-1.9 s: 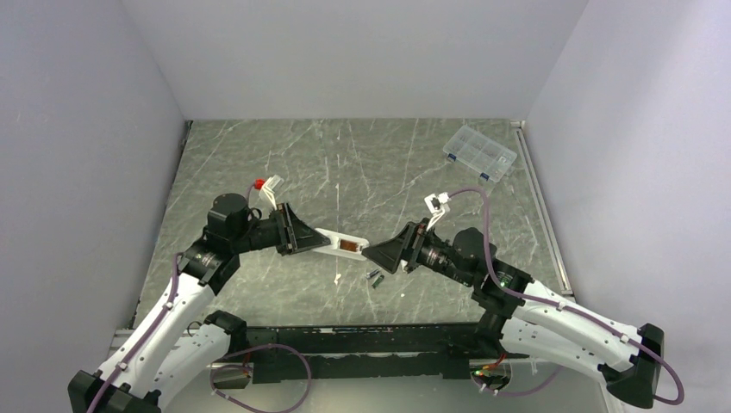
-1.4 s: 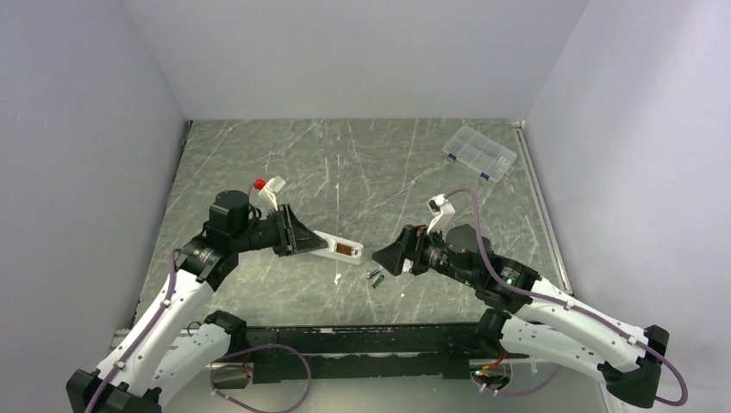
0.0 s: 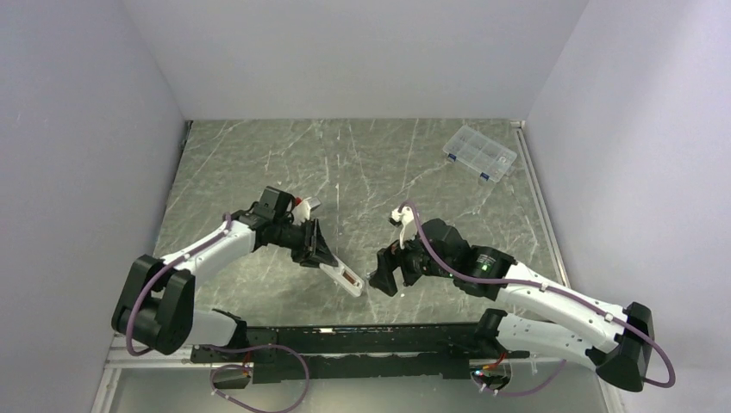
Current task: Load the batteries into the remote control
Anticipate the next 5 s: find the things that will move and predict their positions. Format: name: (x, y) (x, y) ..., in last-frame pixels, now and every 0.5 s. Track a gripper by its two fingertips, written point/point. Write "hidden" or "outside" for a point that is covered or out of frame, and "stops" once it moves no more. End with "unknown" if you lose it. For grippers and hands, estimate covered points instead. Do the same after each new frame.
robot's left gripper: (333, 267)/(337, 264) (337, 274)/(342, 271) (331, 275)/(342, 270) (325, 276)/(337, 272) (317, 278)/(332, 274) (305, 265)/(329, 260) (281, 254)/(312, 250) (267, 248)/(298, 245) (255, 247)/(287, 245) stops
robot's right gripper: (370, 282)/(391, 263) (370, 286)/(390, 268) (371, 288)/(391, 270) (371, 289)/(391, 271) (369, 291)/(389, 273) (359, 288)/(380, 269) (343, 289)/(365, 268) (332, 293)/(354, 271) (328, 294)/(348, 274) (334, 289)/(345, 277) (335, 283)/(349, 272)

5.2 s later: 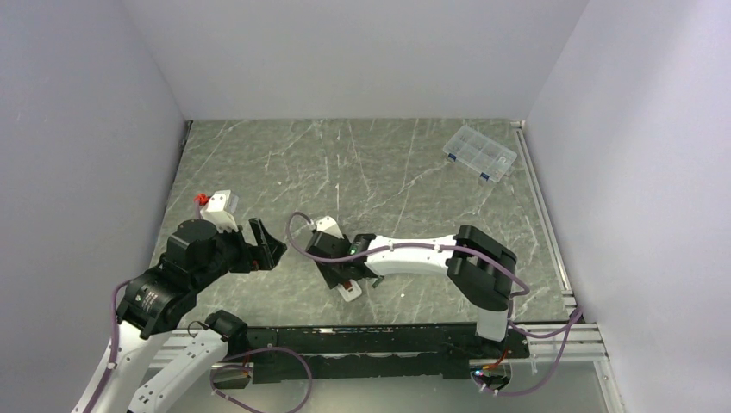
robot's right gripper: (332, 277)/(347, 268) (335, 271)/(351, 265) (334, 274)/(350, 269) (336, 278)/(351, 272) (331, 276)/(355, 267) (337, 262)/(362, 259) (358, 272)/(373, 274) (358, 269)/(370, 274) (363, 272)/(374, 276) stops

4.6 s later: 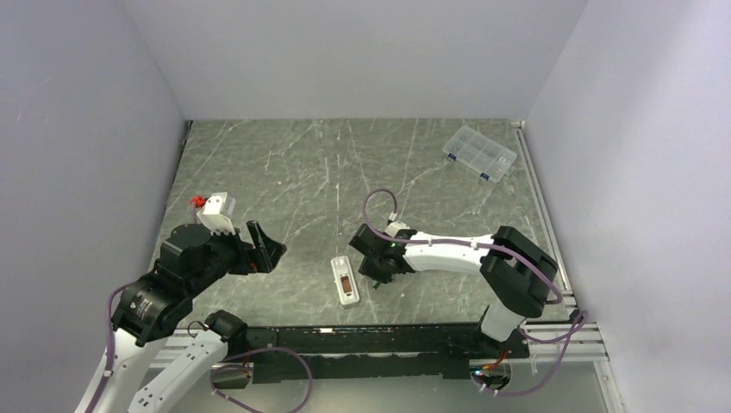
robot's left gripper: (253, 245)/(285, 245) (252, 245)/(283, 245) (252, 245)/(283, 245) (252, 245)/(283, 245) (253, 245)/(284, 246) (257, 246)/(288, 246) (264, 247)/(295, 247) (273, 251)/(302, 249) stops
robot's right gripper: (365, 272)/(374, 276) (365, 272)/(372, 274) (366, 272)/(372, 274) (371, 274)/(372, 274) (375, 272)/(377, 272) (388, 276)/(389, 276) (381, 273)/(383, 273) (368, 284)/(369, 284) (354, 291)/(355, 291) (347, 293)/(349, 293) (349, 297)/(351, 296)

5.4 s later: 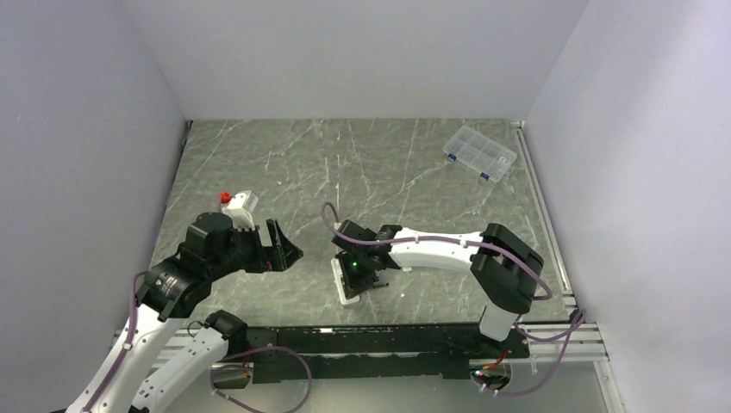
robot's left gripper: (272, 252)/(302, 251) (272, 252)/(302, 251) (272, 252)/(301, 251) (272, 252)/(301, 251) (272, 252)/(301, 251) (272, 250)/(301, 250) (272, 250)/(301, 250) (272, 250)/(301, 250) (276, 250)/(305, 249) (296, 247)/(322, 243) (326, 239)/(334, 237)
robot's right gripper: (348, 296)/(349, 295) (347, 294)/(349, 293) (346, 292)/(347, 292) (346, 292)/(347, 292) (344, 291)/(347, 291) (342, 292)/(348, 291) (341, 291)/(346, 290) (338, 289)/(343, 287) (342, 286)/(348, 285) (359, 305)/(364, 303) (359, 310)/(361, 310)

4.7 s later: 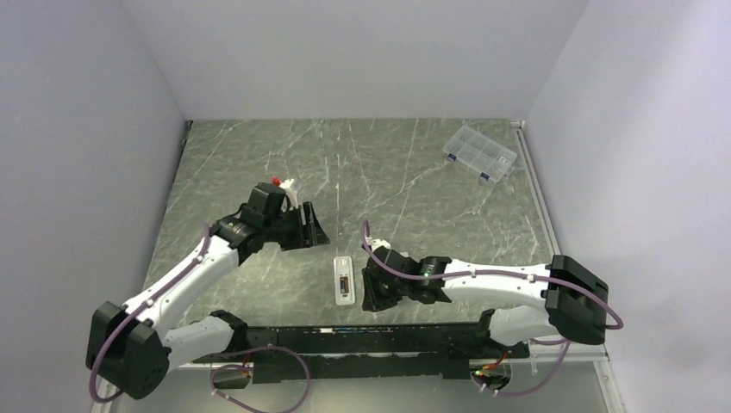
robot's left gripper: (311, 243)/(328, 240) (337, 239)/(337, 239) (344, 241)/(344, 241) (344, 248)/(344, 248) (344, 251)/(344, 251) stops
robot's right gripper: (363, 307)/(366, 306) (357, 309)/(358, 309) (346, 298)/(347, 297) (346, 295)/(347, 295) (342, 295)/(343, 295) stops

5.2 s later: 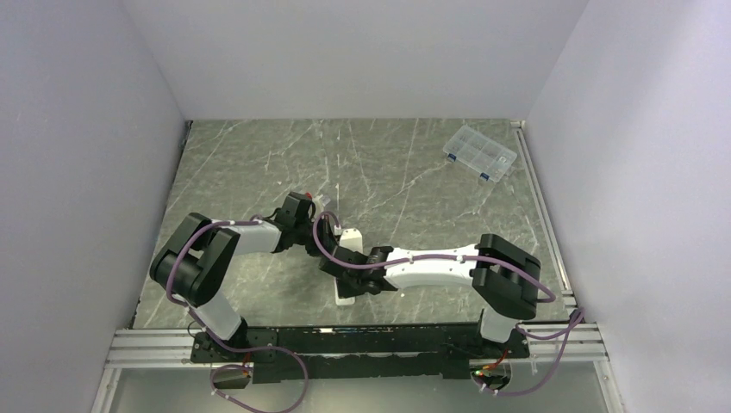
robot's right gripper: (343, 289)/(343, 289) (344, 287)/(344, 287) (343, 282)/(343, 282) (346, 282)/(347, 282) (343, 283)/(348, 282) (338, 284)/(345, 282) (338, 286)/(346, 284) (339, 285)/(343, 284) (338, 285)/(345, 284) (339, 282)/(349, 280) (342, 271)/(353, 269)

